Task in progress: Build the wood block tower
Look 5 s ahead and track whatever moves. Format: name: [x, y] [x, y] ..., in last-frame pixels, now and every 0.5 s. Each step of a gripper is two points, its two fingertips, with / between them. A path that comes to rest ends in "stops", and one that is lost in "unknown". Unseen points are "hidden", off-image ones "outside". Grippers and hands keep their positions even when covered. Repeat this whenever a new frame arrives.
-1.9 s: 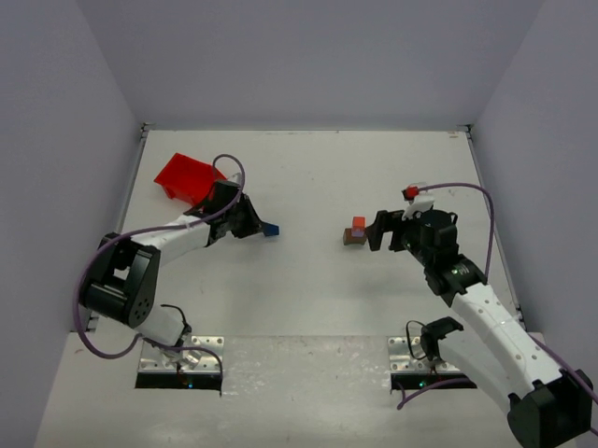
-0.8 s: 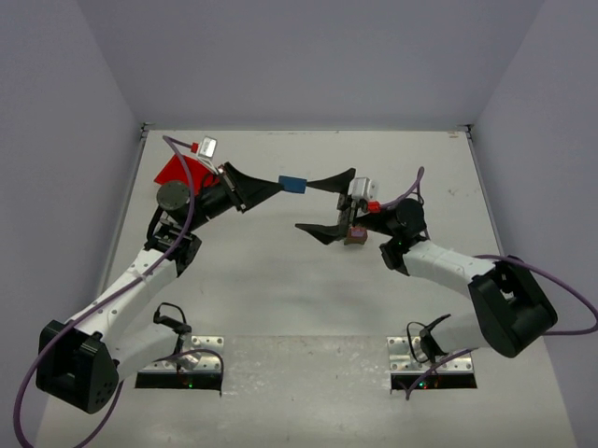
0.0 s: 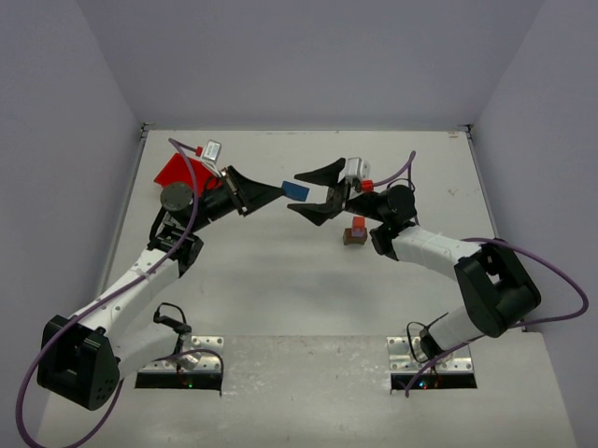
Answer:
blue house-shaped wood block: [295, 191] [293, 188] [300, 221] [307, 254] [307, 270] [299, 266] [295, 265] [295, 265] hidden hidden hidden
robot's left gripper: [283, 190]/[284, 190] [284, 190]/[284, 190] [279, 193]/[287, 189] [225, 171]/[245, 158] [195, 186]/[221, 167] [193, 193]/[220, 173] [192, 193]/[219, 173] [195, 197]/[222, 178] stops
robot's right gripper: [288, 204]/[293, 179] [289, 197]/[291, 187] [292, 200]/[294, 191] [309, 235]/[314, 229] [306, 273]/[312, 267] [297, 270]/[307, 260] [290, 278]/[310, 256] [281, 269]/[301, 247] [287, 268]/[301, 254] [288, 266]/[297, 257] [290, 264]/[295, 259]

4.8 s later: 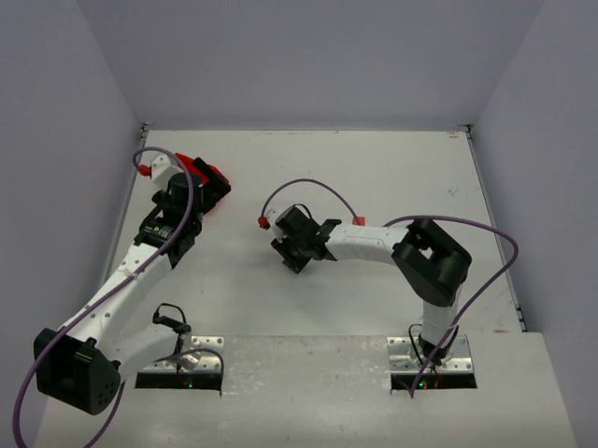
blue house-shaped wood block: hidden [313, 165] [332, 183] [354, 208] [357, 215] [358, 217] stops
robot's left gripper: [193, 197]/[220, 178] [193, 195]/[221, 177] [214, 194]/[243, 184] [223, 192]/[253, 184] [227, 193]/[257, 186] [228, 190]/[258, 184] [229, 191]/[258, 184] [229, 191]/[259, 185] [230, 191]/[259, 185] [230, 189]/[259, 184] [222, 183]/[252, 175]
robot's right gripper: [290, 264]/[295, 260] [293, 205]/[296, 199] [343, 203]/[345, 195] [355, 212]/[357, 205] [359, 219]/[360, 213] [361, 223]/[361, 216] [359, 222]/[360, 215] [359, 223]/[359, 217] [359, 228]/[360, 212] [359, 232]/[362, 203] [355, 187]/[376, 157]

